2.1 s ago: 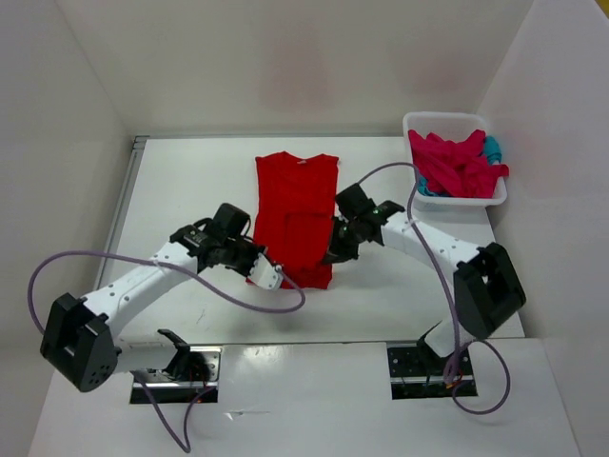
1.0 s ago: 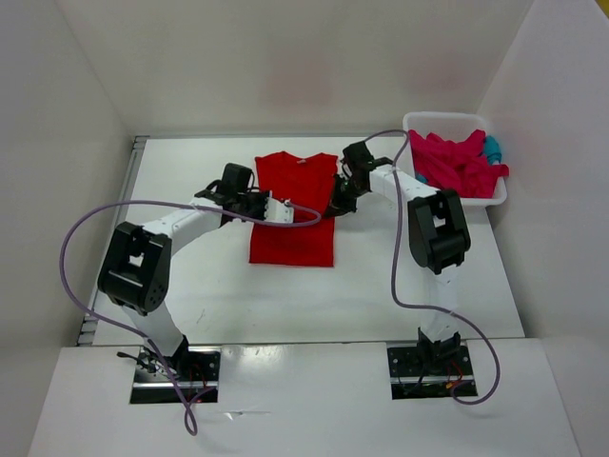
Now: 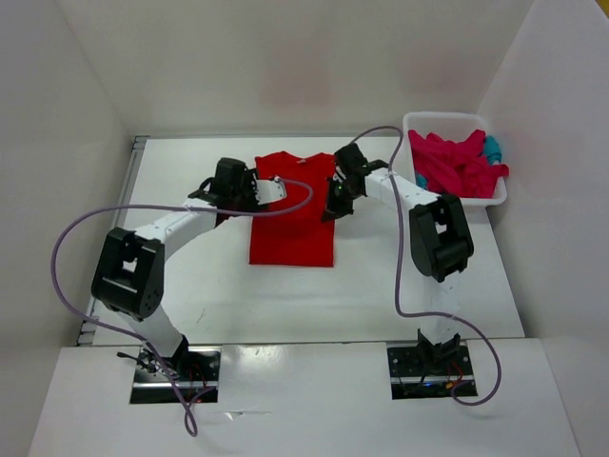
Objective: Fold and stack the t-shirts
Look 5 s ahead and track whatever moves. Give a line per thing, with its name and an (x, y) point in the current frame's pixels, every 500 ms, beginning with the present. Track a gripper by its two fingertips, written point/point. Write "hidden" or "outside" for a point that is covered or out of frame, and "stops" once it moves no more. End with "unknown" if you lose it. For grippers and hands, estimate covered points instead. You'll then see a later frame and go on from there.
red t-shirt: (294, 210) (294, 210) (294, 210) (294, 210) (294, 210) (296, 210) (301, 232) (306, 241) (310, 237) (312, 230) (313, 225)
robot's left gripper: (241, 182)/(247, 202) (249, 211)/(249, 242) (250, 238)/(239, 266) (250, 244)/(241, 266) (250, 254)/(248, 259) (254, 255)/(254, 255) (252, 287)/(252, 287) (266, 262)/(266, 262) (267, 228)/(267, 228) (266, 211)/(266, 211) (266, 201)/(266, 201)
robot's right gripper: (323, 220)/(323, 220) (320, 217)/(320, 217) (328, 241)/(341, 245) (319, 255)/(335, 259) (317, 260)/(333, 264) (324, 267)/(324, 267) (333, 286)/(333, 286) (338, 279)/(338, 279) (349, 248)/(349, 248) (344, 215)/(344, 215) (339, 201)/(339, 201)

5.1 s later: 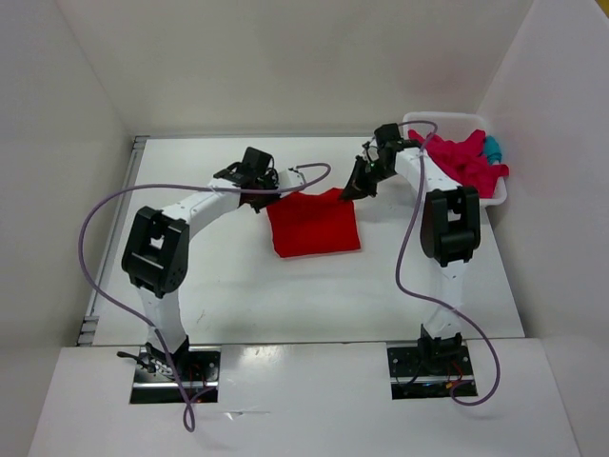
red t-shirt: (313, 224) (315, 219) (316, 214) (316, 213) (316, 213) (316, 213) (316, 213) (316, 213) (316, 213) (260, 191) (202, 171)
robot's left gripper: (267, 202)/(267, 202) (264, 194)/(266, 198) (256, 178)/(264, 192) (284, 205)/(292, 219) (278, 209)/(295, 228) (252, 210)/(270, 211) (267, 226)/(287, 226) (274, 234)/(294, 230) (286, 231)/(289, 231) (235, 206)/(235, 206) (168, 185)/(168, 185)
robot's right gripper: (340, 200)/(340, 200) (341, 186)/(344, 189) (347, 178)/(347, 178) (335, 182)/(335, 182) (339, 157)/(347, 159) (360, 155)/(384, 158) (361, 184)/(384, 188) (364, 186)/(387, 193) stops

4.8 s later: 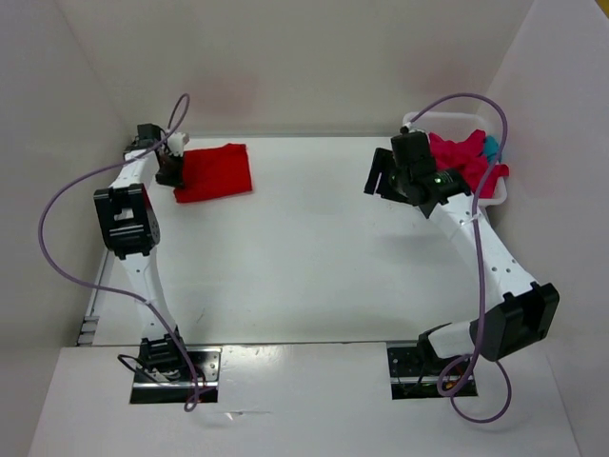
red t-shirt: (211, 173) (182, 166) (164, 164) stops
robot's left gripper: (183, 187)/(183, 187) (150, 177)/(150, 177) (131, 173)/(136, 175) (111, 155)/(137, 161) (165, 136)/(189, 147) (155, 130)/(182, 137) (163, 138)/(189, 145) (169, 141)/(194, 148) (169, 125)/(196, 132) (204, 143)/(229, 157) (205, 177)/(229, 191)
robot's right gripper: (367, 186)/(391, 192) (355, 184)/(380, 188) (353, 182)/(378, 187) (347, 182)/(378, 187) (347, 183)/(380, 187) (347, 186)/(381, 192) (350, 192)/(383, 198) (350, 199)/(383, 206) (392, 154)/(425, 166) (422, 156)/(448, 168) (435, 157)/(435, 157)

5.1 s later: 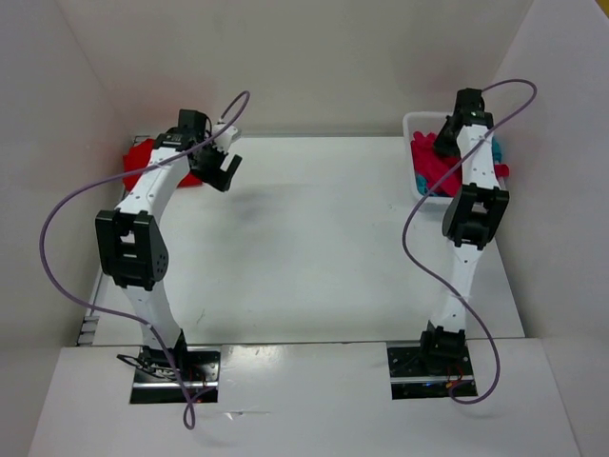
magenta t-shirt: (455, 166) (421, 127) (289, 208) (285, 227) (285, 227) (284, 227) (284, 227) (295, 220) (307, 211) (312, 204) (310, 205)
robot's left gripper: (204, 173)/(228, 188) (192, 162)/(219, 178) (160, 159)/(192, 172) (176, 195)/(204, 208) (175, 209)/(203, 220) (162, 208)/(192, 217) (172, 209)/(200, 218) (180, 211)/(207, 220) (255, 214)/(272, 233) (273, 238)/(283, 259) (260, 182)/(263, 191)
robot's right gripper: (436, 155)/(436, 155) (388, 77)/(388, 77) (294, 136)/(322, 132) (298, 207)/(326, 200) (237, 234)/(259, 215) (256, 234)/(264, 227) (261, 224)/(274, 215) (274, 219)/(274, 219) (377, 146)/(377, 146) (388, 156)/(388, 156) (401, 146)/(401, 146)

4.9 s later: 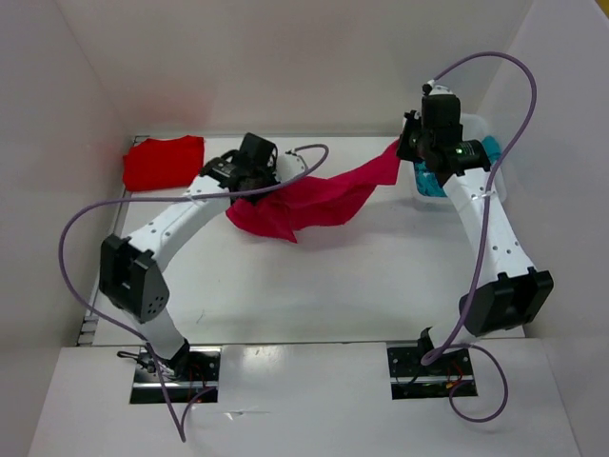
magenta t-shirt: (310, 199) (308, 231) (314, 231) (307, 215) (299, 197) (291, 179) (306, 206) (310, 217) stops
robot's left gripper: (260, 191)/(261, 193) (242, 202)/(248, 224) (269, 232)/(272, 261) (245, 236)/(260, 259) (246, 205)/(246, 205) (220, 118)/(220, 118) (242, 148)/(244, 152) (222, 143)/(238, 167) (250, 252)/(252, 278) (264, 253)/(266, 278) (259, 250)/(259, 250)
robot's right gripper: (399, 146)/(399, 146) (404, 146)/(404, 146) (402, 157)/(402, 157) (402, 166)/(402, 166) (410, 162)/(410, 162) (424, 151)/(424, 151) (416, 151)/(416, 151) (398, 162)/(398, 162) (395, 171)/(395, 171) (396, 174)/(396, 174) (398, 175)/(398, 175)

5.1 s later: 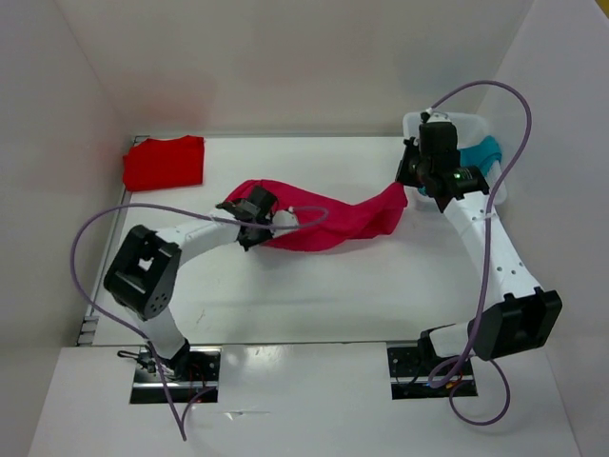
magenta t-shirt: (312, 215) (316, 179) (305, 143) (295, 106) (297, 108) (312, 175) (295, 216) (292, 230) (294, 229) stops
robot's left gripper: (249, 239)/(249, 239) (194, 121)/(194, 121) (145, 106)/(145, 106) (173, 66)/(173, 66) (149, 43)/(149, 43) (222, 194)/(222, 194) (197, 260)/(197, 260) (185, 281)/(185, 281) (192, 266)/(192, 266) (191, 256)/(191, 256) (187, 258)/(187, 258)
robot's right gripper: (400, 171)/(400, 171) (445, 92)/(445, 92) (440, 94)/(440, 94) (394, 89)/(394, 89) (426, 94)/(426, 94) (396, 206)/(396, 206) (372, 249)/(372, 249) (388, 276)/(388, 276) (369, 235)/(369, 235) (369, 203)/(369, 203) (366, 198)/(366, 198)

